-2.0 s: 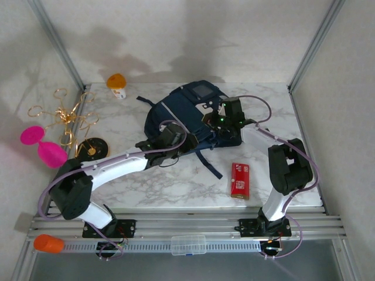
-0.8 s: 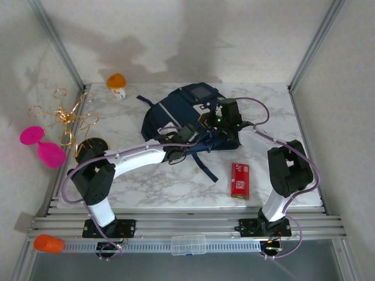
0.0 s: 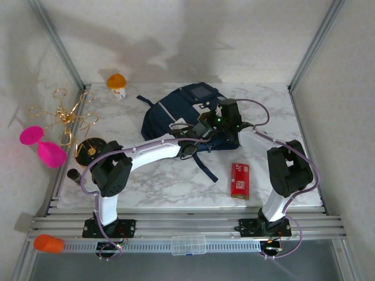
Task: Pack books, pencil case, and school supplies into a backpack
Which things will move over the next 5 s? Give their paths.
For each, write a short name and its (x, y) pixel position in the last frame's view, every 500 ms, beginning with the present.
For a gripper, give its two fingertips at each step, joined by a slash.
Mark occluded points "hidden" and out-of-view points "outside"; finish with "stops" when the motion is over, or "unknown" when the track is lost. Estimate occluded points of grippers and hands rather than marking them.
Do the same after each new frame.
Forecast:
left gripper: (209, 132)/(210, 136) (189, 138)/(190, 141) (189, 133)/(189, 136) (190, 131)/(191, 134) (189, 131)/(190, 134) (187, 129)/(188, 132) (180, 134)/(180, 137) (199, 142)/(199, 146) (199, 142)/(199, 146) (188, 144)/(187, 148) (189, 144)/(188, 148)
right gripper: (198, 119)/(200, 122) (197, 119)/(199, 122) (197, 119)/(199, 122) (197, 118)/(199, 121) (197, 117)/(199, 120) (197, 116)/(200, 119) (197, 114)/(200, 117) (204, 105)/(212, 117) (204, 124)/(203, 136) (209, 125)/(212, 134) (209, 124)/(216, 135)

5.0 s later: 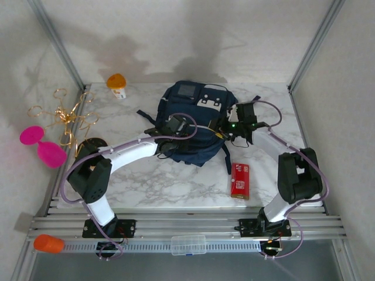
navy blue backpack: (196, 122) (193, 121) (186, 123) (191, 131) (190, 127) (188, 122) stops
left gripper: (189, 144)/(188, 148) (189, 144)/(189, 148) (182, 149)/(181, 152) (192, 158)/(191, 162) (172, 146)/(171, 150) (177, 141)/(176, 146) (217, 155)/(218, 164) (231, 159)/(231, 169) (232, 162)/(232, 171) (234, 164)/(232, 174) (234, 164)/(233, 174)
right gripper: (209, 124)/(216, 135) (198, 129)/(204, 141) (192, 131)/(197, 138) (217, 126)/(219, 130) (212, 124)/(214, 129) (210, 116)/(212, 121) (227, 146)/(237, 155) (234, 162)/(250, 178) (237, 163)/(251, 177) (239, 166)/(251, 180) (236, 168)/(249, 183)

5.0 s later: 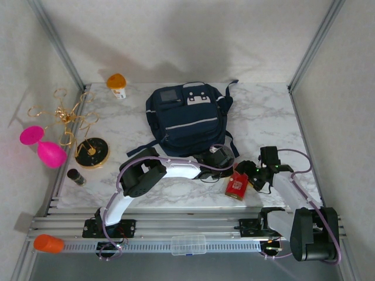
navy blue backpack: (188, 122) (188, 122) (188, 122) (188, 122) (188, 122) (188, 122) (188, 122) (188, 122) (190, 124) (195, 130) (193, 129)
red pencil box: (238, 182) (233, 180) (228, 173) (228, 173) (232, 157) (232, 150) (230, 146) (228, 142) (222, 135) (214, 126) (207, 126)
left gripper: (234, 164)/(233, 174) (231, 163)/(229, 174) (226, 162)/(225, 173) (223, 161)/(222, 172) (208, 134)/(205, 148) (202, 125)/(198, 138) (197, 123)/(194, 134) (194, 121)/(191, 129) (195, 122)/(194, 125) (203, 124)/(202, 128) (203, 124)/(202, 128)
right gripper: (236, 168)/(249, 183) (234, 169)/(244, 184) (232, 165)/(238, 175) (235, 168)/(237, 175) (240, 153)/(241, 159) (240, 146)/(241, 152) (239, 143)/(240, 148) (237, 139)/(239, 144) (231, 133)/(233, 139) (220, 125)/(222, 131) (211, 124)/(214, 132)

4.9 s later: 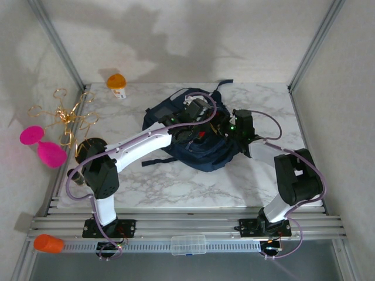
left gripper: (203, 124)/(202, 128) (202, 124)/(201, 128) (199, 125)/(197, 131) (192, 126)/(189, 140) (186, 135)/(182, 152) (179, 133)/(175, 149) (176, 138)/(173, 151) (175, 143)/(173, 150) (177, 144)/(175, 149) (180, 143)/(178, 148) (183, 143)/(181, 147)
right gripper: (211, 124)/(214, 131) (210, 125)/(214, 134) (210, 128)/(212, 139) (209, 137)/(209, 147) (194, 149)/(194, 161) (182, 144)/(186, 157) (178, 143)/(184, 157) (177, 144)/(183, 158) (179, 144)/(185, 157) (182, 142)/(188, 155) (185, 140)/(190, 154)

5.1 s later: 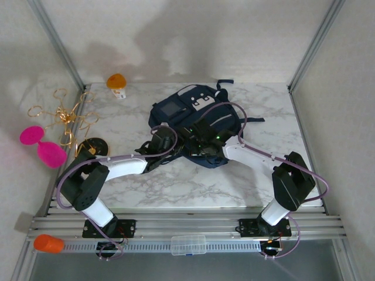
navy blue backpack: (197, 125) (197, 124) (192, 124) (194, 115) (194, 115) (194, 115) (195, 114) (196, 114) (195, 114) (193, 123) (192, 121)
left gripper: (183, 143)/(182, 147) (192, 143)/(190, 148) (183, 131)/(178, 139) (171, 115)/(167, 121) (173, 117)/(168, 124) (175, 118)/(170, 126) (177, 118)/(172, 126) (179, 118)/(174, 126) (180, 118)/(175, 126) (175, 125)/(172, 129) (167, 117)/(164, 121)
right gripper: (186, 140)/(191, 153) (189, 140)/(193, 154) (203, 138)/(203, 150) (177, 145)/(179, 158) (180, 133)/(181, 145) (182, 127)/(183, 137) (182, 128)/(185, 137) (184, 129)/(187, 137) (189, 130)/(190, 138) (206, 139)/(207, 146) (199, 150)/(201, 157)

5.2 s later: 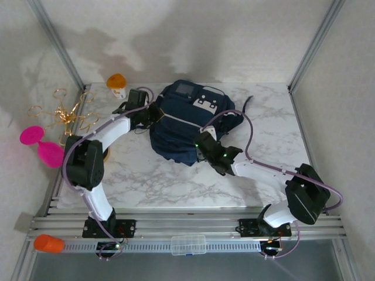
left gripper: (164, 114)/(161, 118) (176, 118)/(169, 130) (186, 122)/(177, 140) (190, 127)/(182, 144) (192, 128)/(184, 145) (192, 126)/(185, 143) (192, 124)/(185, 141) (190, 125)/(182, 142) (182, 123)/(174, 138) (147, 129)/(152, 133) (109, 144)/(135, 137)
right gripper: (196, 154)/(198, 161) (200, 143)/(201, 150) (202, 135)/(204, 141) (202, 136)/(204, 142) (201, 136)/(202, 142) (198, 135)/(200, 141) (195, 135)/(197, 140) (202, 131)/(204, 135) (221, 124)/(221, 129) (247, 122)/(245, 132) (255, 130)/(251, 142)

